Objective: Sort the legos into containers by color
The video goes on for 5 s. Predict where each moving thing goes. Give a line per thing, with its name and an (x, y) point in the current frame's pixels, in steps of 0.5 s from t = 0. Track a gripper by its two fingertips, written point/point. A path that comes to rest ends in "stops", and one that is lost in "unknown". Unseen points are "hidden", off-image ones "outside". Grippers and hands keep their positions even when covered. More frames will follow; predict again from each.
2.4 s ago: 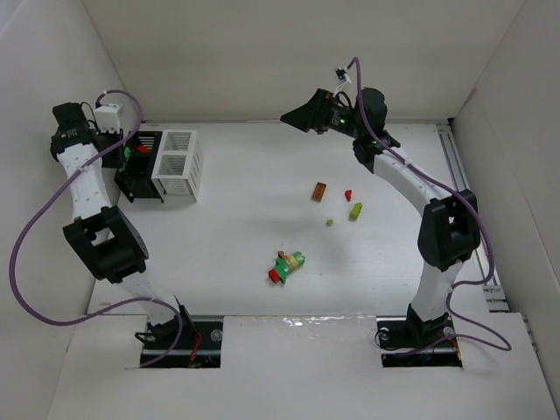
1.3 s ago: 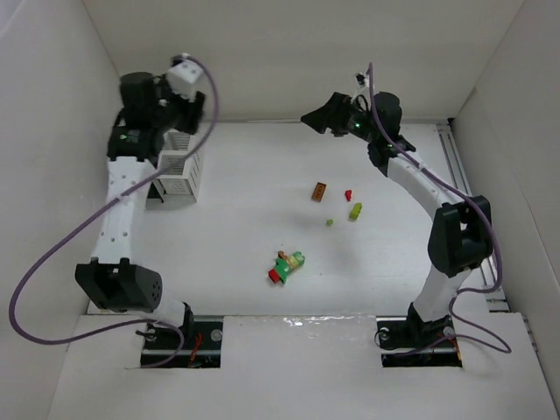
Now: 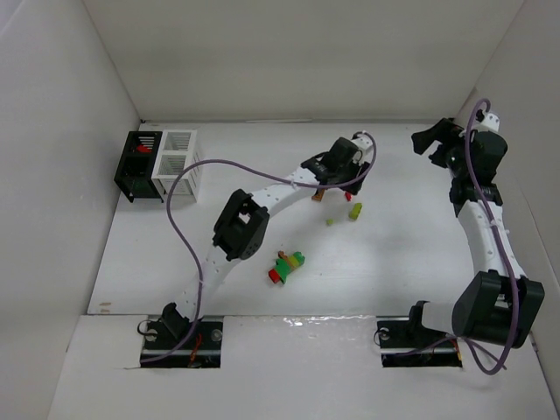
small red lego piece: (348, 195) hidden (348, 195) (348, 195) hidden hidden (279, 126) hidden hidden hidden hidden
robot's left gripper: (347, 180)/(360, 188) (350, 190)/(364, 197) (340, 182)/(354, 189) (340, 186)/(354, 193) (345, 194)/(351, 197) (335, 198)/(337, 200) (211, 98)/(215, 98) (139, 126)/(142, 125) (130, 133)/(133, 132) (136, 142)/(149, 139) (121, 114)/(145, 110)
robot's right gripper: (415, 134)/(438, 144) (411, 134)/(433, 144) (410, 133)/(431, 144) (410, 134)/(431, 144) (409, 136)/(429, 147) (402, 139)/(421, 149) (343, 126)/(360, 128) (297, 132)/(314, 127) (293, 137)/(311, 131) (290, 141)/(309, 133) (296, 170)/(308, 154)

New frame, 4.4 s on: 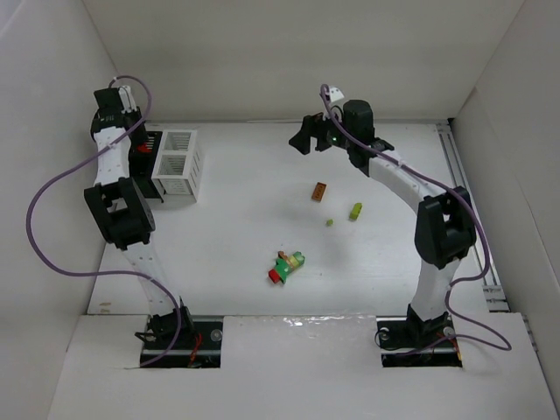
red lego brick: (274, 276) (274, 276) (274, 276) (274, 276) (274, 276) (274, 269) (273, 236) (272, 202) (273, 179) (273, 169) (271, 169)
wide green lego piece: (281, 272) (281, 272) (281, 272) (281, 272) (281, 272) (281, 266) (280, 235) (280, 203) (281, 182) (280, 173) (278, 174)
green rectangular lego brick: (284, 266) (284, 266) (284, 266) (284, 266) (284, 266) (285, 260) (285, 230) (286, 199) (288, 179) (288, 172) (286, 172)
brown lego piece: (286, 260) (286, 260) (286, 260) (286, 260) (286, 260) (287, 255) (289, 226) (291, 198) (294, 178) (294, 172) (292, 173)
lime lego brick: (293, 262) (293, 262) (293, 262) (293, 262) (293, 262) (293, 256) (295, 228) (296, 201) (297, 186) hidden hidden
robot's left gripper: (138, 140)/(145, 139) (131, 131)/(150, 128) (115, 109)/(152, 107) (128, 137)/(163, 134) (126, 137)/(162, 136) (129, 141)/(164, 140) (130, 139)/(164, 139) (190, 154)/(214, 164) (250, 172)/(258, 176) (262, 162)/(268, 166) (266, 161)/(272, 166)
robot's right gripper: (290, 141)/(308, 133) (293, 157)/(308, 144) (324, 224)/(316, 201) (324, 250)/(306, 231) (309, 265)/(294, 248) (301, 267)/(290, 253) (297, 263)/(292, 255) (299, 218)/(298, 208) (300, 192)/(303, 182) (297, 184)/(301, 174) (293, 185)/(297, 175)

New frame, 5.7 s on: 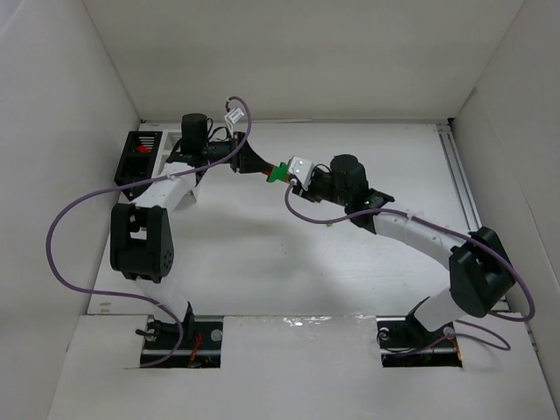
red lego brick: (269, 170) (241, 153) hidden hidden (143, 140) (150, 148) hidden hidden hidden hidden hidden
wide green lego piece: (276, 174) (294, 178) (289, 171) (286, 166) (285, 162) (280, 156) (269, 150) (260, 150) (259, 150) (250, 148) (200, 140)
green rectangular lego brick: (283, 172) (302, 177) (296, 170) (293, 165) (292, 162) (288, 156) (277, 149) (268, 148) (267, 148) (266, 150) (271, 155)
brown lego piece: (290, 173) hidden (300, 170) (298, 166) (297, 163) (294, 156) (285, 148) (276, 146) (275, 147) (275, 148) (279, 154)
lime lego brick: hidden hidden (302, 175) (301, 171) (301, 168) (297, 162) (286, 156) (277, 156) (276, 157) (276, 158) (281, 162)
robot's left gripper: (269, 165)/(271, 167) (245, 151)/(249, 153) (128, 112)/(138, 110) (128, 124)/(137, 122) (130, 129)/(147, 127) (153, 118)/(168, 118) (239, 138)/(248, 144) (253, 144)/(258, 149) (256, 145)/(259, 148) (245, 140)/(248, 142) (186, 135)/(192, 135)
robot's right gripper: (293, 183)/(298, 173) (312, 190)/(317, 180) (305, 183)/(310, 174) (302, 178)/(307, 169) (302, 176)/(308, 167) (298, 171)/(303, 162) (282, 160)/(287, 150) (275, 163)/(280, 153) (274, 163)/(280, 153) (275, 164)/(281, 154) (281, 169)/(286, 159)

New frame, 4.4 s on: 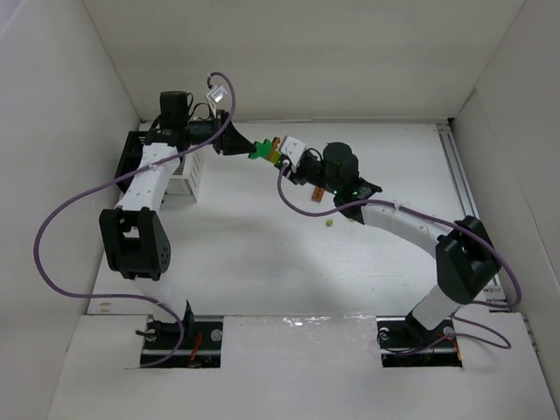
wide green lego piece: (257, 150) (214, 136) (134, 159) hidden hidden hidden hidden hidden hidden hidden hidden
green rectangular lego brick: (265, 149) (271, 155) (272, 155) (271, 155) (269, 155) (263, 156) (251, 157) (249, 156) (246, 153) (230, 145) (227, 150)
brown lego piece: (274, 147) (279, 154) (280, 153) (279, 153) (277, 153) (271, 154) (260, 155) (257, 154) (253, 152) (238, 142) (234, 147)
lime lego brick: (275, 157) (281, 162) (282, 162) (281, 162) (280, 162) (274, 162) (262, 164) (259, 163) (256, 161) (242, 152) (239, 156)
green square lego brick: (280, 161) hidden hidden hidden hidden hidden (268, 167) (265, 167) (263, 166) hidden (277, 162)
robot's left gripper: (253, 145)/(255, 147) (209, 131)/(214, 133) (127, 157)/(137, 156) (123, 162)/(132, 161) (119, 153)/(138, 150) (207, 140)/(217, 147) (236, 144)/(243, 151) (246, 153)/(251, 162) (247, 160)/(249, 163) (233, 151)/(236, 153) (232, 157)/(235, 160)
robot's right gripper: (275, 163)/(280, 153) (280, 169)/(285, 159) (281, 169)/(286, 159) (281, 169)/(286, 159) (281, 169)/(286, 159) (271, 170)/(275, 159) (262, 171)/(265, 160) (259, 169)/(262, 158) (257, 168)/(261, 157) (268, 178)/(272, 168) (280, 164)/(283, 155)

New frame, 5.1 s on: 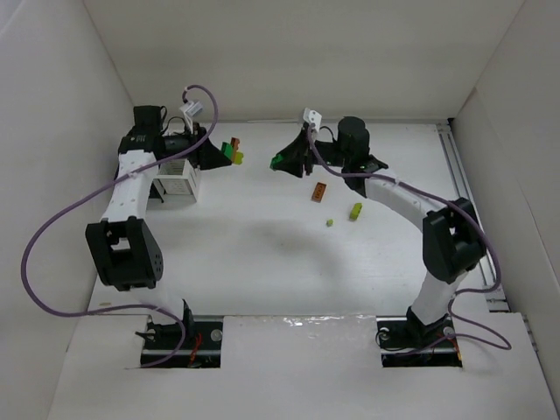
green rectangular lego brick: (227, 151) (214, 148) (223, 163) (232, 175) (234, 170) (235, 171) (234, 174) (234, 173) hidden hidden hidden
brown lego piece: (234, 148) (221, 144) (230, 160) (240, 173) (243, 169) (245, 170) (243, 173) (243, 173) (254, 172) (266, 170) (268, 169)
lime lego brick: (238, 157) (225, 153) (233, 169) (242, 183) (244, 179) (245, 179) (243, 182) (242, 182) (254, 180) (267, 178) (269, 176)
green square lego brick: (277, 162) (265, 179) (282, 217) (299, 249) (304, 255) stops
robot's left gripper: (228, 157)/(231, 161) (215, 153)/(220, 157) (219, 165)/(224, 169) (234, 180)/(236, 186) (236, 174)/(237, 181) (238, 174)/(239, 181) (238, 172)/(239, 183) (238, 173)/(239, 179) (217, 163)/(219, 169) (147, 135)/(156, 136) (129, 153)/(139, 151)
robot's right gripper: (273, 165)/(275, 157) (260, 176)/(262, 169) (266, 205)/(269, 190) (252, 180)/(250, 165) (248, 189)/(245, 177) (244, 188)/(243, 180) (242, 189)/(240, 182) (242, 190)/(242, 183) (260, 188)/(260, 181) (267, 184)/(268, 177) (268, 185)/(269, 177)

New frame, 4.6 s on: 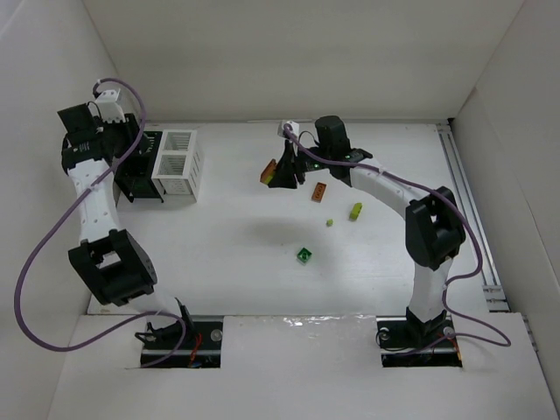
brown lego piece: (268, 170) (268, 168) (268, 167) (263, 166) (256, 166) (250, 166) (247, 161) (228, 141) (193, 115) hidden hidden
lime lego brick: (269, 178) (269, 176) (269, 175) (264, 174) (257, 174) (252, 174) (254, 174) (274, 175) (297, 176) (306, 175) (309, 174)
robot's left gripper: (139, 142)/(149, 142) (129, 154)/(139, 152) (129, 148)/(148, 146) (225, 146)/(233, 158) (243, 155)/(248, 171) (245, 164)/(248, 181) (248, 164)/(250, 172) (223, 145)/(228, 151) (184, 112)/(193, 113) (172, 132)/(182, 132) (168, 133)/(187, 134)
robot's right gripper: (268, 184)/(269, 177) (269, 185)/(270, 177) (269, 185)/(270, 177) (260, 174)/(260, 165) (251, 182)/(250, 174) (250, 181)/(249, 172) (249, 180)/(248, 172) (275, 185)/(276, 177) (296, 184)/(298, 177) (306, 181)/(309, 173) (306, 180)/(309, 173)

